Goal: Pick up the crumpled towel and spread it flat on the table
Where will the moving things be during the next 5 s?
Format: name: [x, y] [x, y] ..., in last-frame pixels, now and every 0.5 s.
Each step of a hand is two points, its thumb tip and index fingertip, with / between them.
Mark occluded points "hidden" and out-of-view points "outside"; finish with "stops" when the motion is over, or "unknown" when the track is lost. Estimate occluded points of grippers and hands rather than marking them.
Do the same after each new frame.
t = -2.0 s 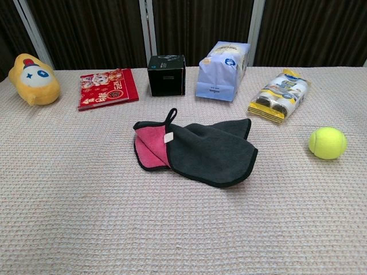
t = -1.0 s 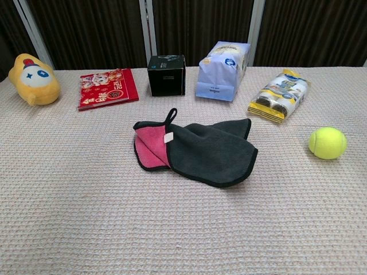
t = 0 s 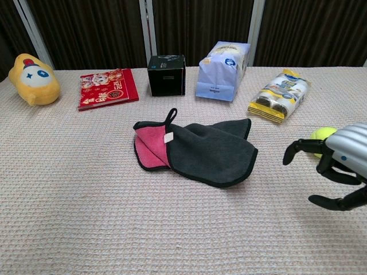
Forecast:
right robot hand: [310, 198]/[285, 163] [278, 191]/[262, 163] [260, 186]/[247, 159] [242, 180]/[231, 153] [239, 182]/[231, 157] [241, 182]/[232, 158] [252, 184]/[241, 159] [247, 181]/[238, 157] [235, 173]/[231, 157] [235, 164]/[238, 159] [234, 150]/[236, 147]

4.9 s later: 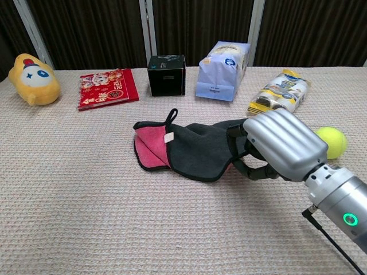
grey and pink towel: [192, 147] [188, 138] [214, 118] [213, 111] [209, 106] [195, 87] [189, 82] [186, 81] [184, 82] [180, 82] [181, 83]
left robot hand: outside outside outside outside [11, 120]/[8, 57] [32, 115]/[31, 65] [74, 113]/[70, 69] [105, 116]/[98, 78] [127, 117]/[115, 73] [144, 120]/[126, 71] [144, 116]/[123, 70]
right robot hand: [233, 160]/[236, 157] [235, 111]/[237, 105] [236, 46]/[240, 40] [213, 17]/[217, 10] [198, 5]/[201, 2] outside outside outside outside outside outside

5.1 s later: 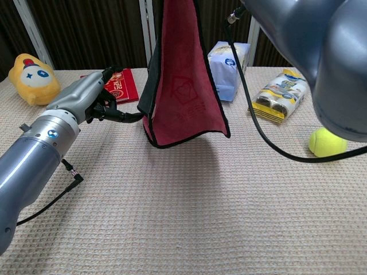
grey and pink towel: [181, 83] [186, 83] [185, 82] [176, 81] [174, 80] [176, 79] [175, 79] [172, 77] [170, 75] [172, 72] [177, 73]
left robot hand: [143, 115]/[122, 69] [153, 117]/[132, 72] [155, 115]/[134, 66] [163, 116]/[142, 69] [166, 118]/[144, 72] [169, 114]/[146, 68] [156, 103]/[138, 63] [136, 92]/[121, 59] [126, 84]/[117, 72] [119, 66]/[111, 56] [118, 35]/[113, 26]

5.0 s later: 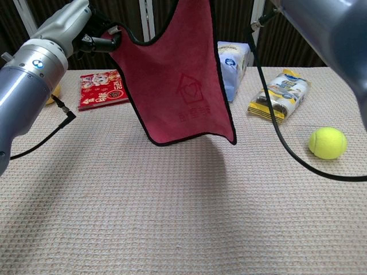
grey and pink towel: [177, 73] [176, 67] [176, 63] [188, 60] [197, 61] [205, 72] [206, 84] [207, 96] [211, 108] [213, 121] [214, 134]
left robot hand: [118, 35]/[113, 26] [114, 8]/[111, 1] [116, 0]/[112, 0] [133, 0]/[129, 0] [152, 3]/[148, 1] [162, 22]/[158, 13] [156, 49]/[151, 38] [149, 69]/[144, 59] [153, 92]/[148, 80] [150, 109]/[145, 97] [143, 129]/[139, 116]
right robot hand: outside outside outside outside outside [255, 5]/[258, 3] [265, 29]/[268, 22] [276, 56]/[280, 47] [288, 77]/[291, 68] [296, 103]/[298, 94] [303, 125]/[306, 117]

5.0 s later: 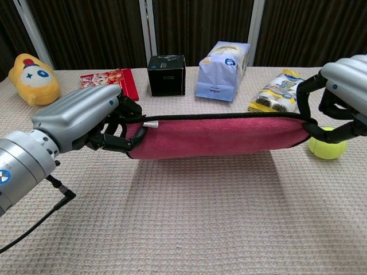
grey and pink towel: [214, 134] [214, 143] [214, 151] [219, 170] [221, 178] [221, 178] [221, 178] [221, 178] [219, 181] [215, 184] [212, 185]
left robot hand: [143, 129]/[139, 116] [142, 143]/[139, 128] [144, 164]/[143, 144] [147, 184]/[154, 148] [132, 173]/[161, 145] [128, 179]/[172, 165] [146, 202]/[192, 190] [158, 220]/[204, 206] [149, 235]/[196, 223] [132, 241]/[183, 229] [124, 241]/[177, 230]
right robot hand: [303, 125]/[306, 117] [300, 136]/[303, 128] [303, 148]/[304, 139] [314, 147]/[289, 115] [324, 141]/[289, 95] [326, 123]/[294, 74] [329, 107]/[300, 58] [335, 102]/[306, 52] [339, 103]/[309, 53] [335, 108]/[305, 58] [332, 110]/[303, 60]

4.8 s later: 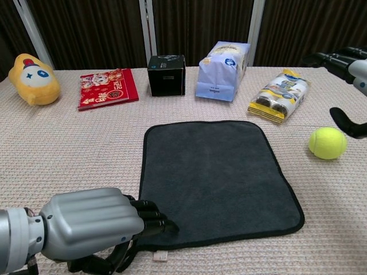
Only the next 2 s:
left robot hand: [126, 241]/[178, 230] [120, 241]/[174, 230] [129, 264]/[183, 202] [116, 230]/[156, 147] outside
right robot hand: [331, 110]/[303, 60] [333, 110]/[303, 60] [335, 112]/[305, 61] [347, 118]/[320, 58] outside

